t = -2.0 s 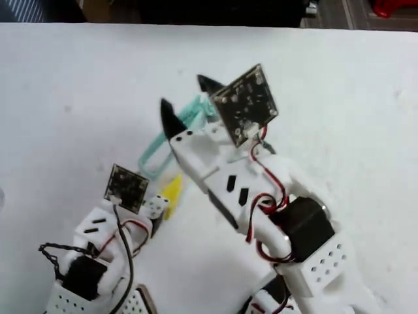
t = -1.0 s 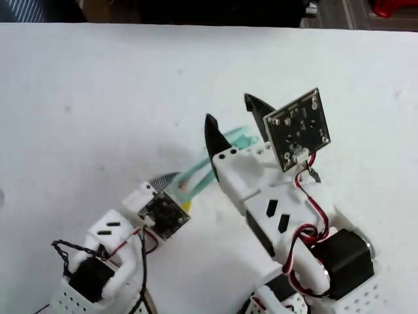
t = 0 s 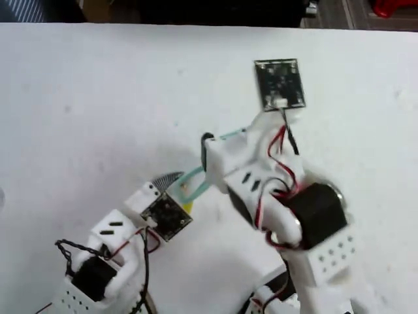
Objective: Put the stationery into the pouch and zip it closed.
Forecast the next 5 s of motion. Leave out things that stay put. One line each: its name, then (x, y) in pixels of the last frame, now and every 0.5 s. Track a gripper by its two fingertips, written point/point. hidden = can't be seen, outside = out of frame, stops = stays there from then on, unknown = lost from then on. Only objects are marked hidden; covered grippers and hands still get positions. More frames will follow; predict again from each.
translucent pouch with teal zipper: (212, 166) (212, 164) (207, 148) (202, 133) (214, 155) (230, 186) (231, 186) (233, 187) (234, 187) (229, 176) (230, 169)
left gripper: (185, 172)/(195, 188) (185, 172)/(196, 188) (180, 178)/(197, 195) (174, 184)/(198, 202) (152, 171)/(180, 182) (127, 152)/(159, 154) (143, 163)/(172, 171) (160, 174)/(185, 187) (176, 184)/(199, 203) (136, 164)/(168, 175) (147, 165)/(177, 179)
right gripper: (207, 136)/(237, 136) (204, 159)/(219, 155) (207, 141)/(218, 138) (210, 124)/(218, 122) (212, 151)/(214, 146) (212, 189)/(210, 181) (218, 197)/(216, 188) (224, 205)/(222, 196) (230, 213)/(228, 203) (216, 195)/(213, 181) (215, 187)/(214, 172)

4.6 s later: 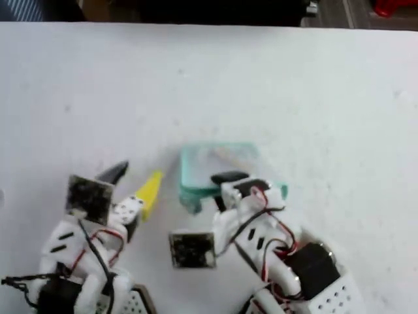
translucent pouch with teal zipper: (228, 174) (230, 167) (227, 166) (223, 165) (224, 178) (227, 201) (225, 221) (222, 224) (224, 209) (220, 182) (217, 162)
left gripper: (129, 161)/(162, 171) (152, 166)/(180, 181) (154, 172)/(183, 188) (156, 177)/(186, 194) (163, 182)/(190, 205) (174, 185)/(195, 219) (185, 190)/(192, 243) (191, 197)/(201, 237) (201, 207)/(206, 220) (204, 185)/(211, 197) (205, 168)/(213, 176)
right gripper: (214, 193)/(211, 178) (215, 185)/(215, 170) (211, 179)/(213, 163) (207, 173)/(212, 156) (208, 185)/(210, 166) (211, 209)/(210, 188) (212, 239)/(208, 224) (209, 256)/(203, 243) (215, 248)/(210, 227) (238, 208)/(240, 168) (252, 174)/(261, 138)

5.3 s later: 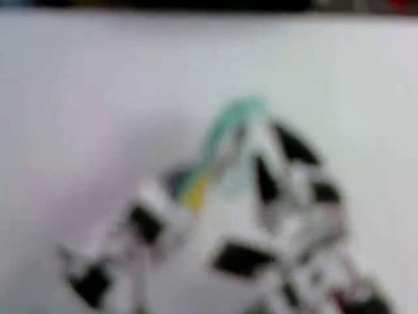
translucent pouch with teal zipper: (214, 160) (211, 158) (209, 157) (206, 157) (202, 157) (199, 159) (193, 169) (182, 183) (174, 189) (172, 187) (171, 186)
left gripper: (199, 164)/(208, 173) (194, 161)/(203, 167) (192, 159)/(201, 166) (190, 159)/(200, 165) (189, 159)/(198, 164) (186, 159)/(203, 164) (175, 155)/(198, 160) (168, 155)/(192, 159) (166, 157)/(190, 161) (165, 157)/(188, 162) (163, 158)/(186, 162)
right gripper: (257, 153)/(270, 121) (265, 143)/(290, 125) (243, 140)/(263, 122) (229, 131)/(241, 116) (223, 118)/(231, 109) (218, 114)/(224, 108) (203, 128)/(208, 119) (189, 158)/(195, 150) (183, 177)/(192, 167) (180, 169)/(195, 148) (175, 160)/(190, 139)

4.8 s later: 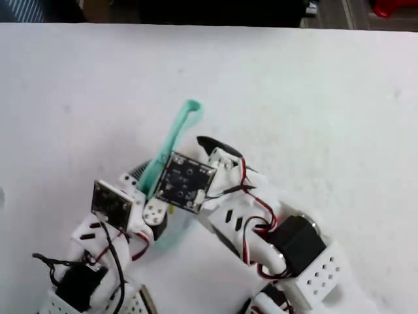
translucent pouch with teal zipper: (171, 186) (170, 185) (173, 182) (177, 178) (179, 177) (181, 176) (182, 175) (181, 175) (186, 170) stops
left gripper: (164, 158)/(187, 162) (162, 158)/(185, 162) (158, 159)/(183, 166) (151, 157)/(180, 166) (155, 161)/(174, 167) (160, 162)/(176, 164) (163, 162)/(177, 162) (161, 163)/(175, 162) (164, 164)/(178, 165) (166, 164)/(180, 164) (163, 163)/(177, 162)
right gripper: (178, 164)/(197, 137) (171, 155)/(178, 142) (172, 143)/(177, 134) (188, 137)/(193, 131) (187, 134)/(193, 128) (191, 122)/(198, 115) (192, 111)/(199, 104) (179, 99)/(185, 94) (227, 77)/(232, 73) (240, 77)/(245, 73) (260, 104)/(303, 75)

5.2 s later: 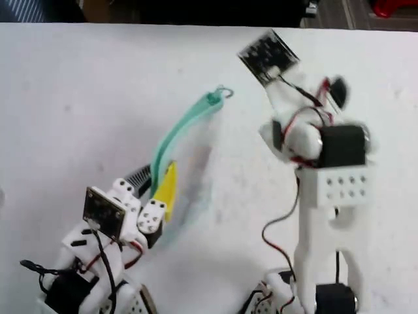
translucent pouch with teal zipper: (185, 169) (161, 134) (180, 101) (199, 123) (202, 152) (199, 162) (198, 171) stops
left gripper: (161, 162)/(175, 161) (144, 130)/(157, 132) (181, 92)/(190, 100) (231, 118)/(237, 130) (249, 151)/(256, 176) (242, 161)/(251, 196) (214, 166)/(225, 195) (115, 142)/(128, 141) (82, 135)/(94, 135) (50, 128)/(60, 129) (51, 153)/(59, 154)
right gripper: (274, 122)/(341, 77) (289, 144)/(375, 133) (286, 163)/(370, 156) (287, 169)/(372, 165) (289, 169)/(376, 166) (290, 169)/(377, 167) (288, 171)/(375, 167) (284, 174)/(365, 165) (299, 164)/(373, 156) (313, 154)/(382, 147) (310, 180)/(357, 175)

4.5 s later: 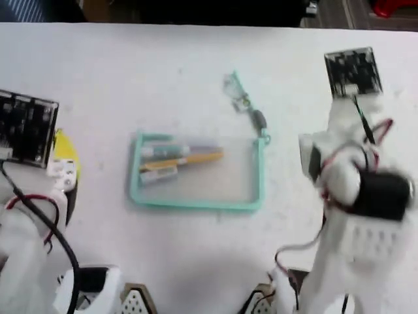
left gripper: (50, 128)/(60, 129) (51, 153)/(59, 154) (52, 178)/(59, 179) (58, 193)/(63, 194) (81, 170)/(85, 171) (104, 157)/(108, 157) (121, 162)/(124, 162) (125, 174)/(129, 175) (126, 188)/(130, 189) stops
right gripper: (313, 154)/(382, 147) (310, 180)/(357, 175) (307, 206)/(331, 202) (300, 219)/(306, 216) (277, 182)/(282, 180) (265, 162)/(270, 160) (267, 166)/(272, 165) (263, 179)/(269, 178) (260, 209)/(267, 206) (254, 218)/(261, 214) (251, 218)/(263, 214)

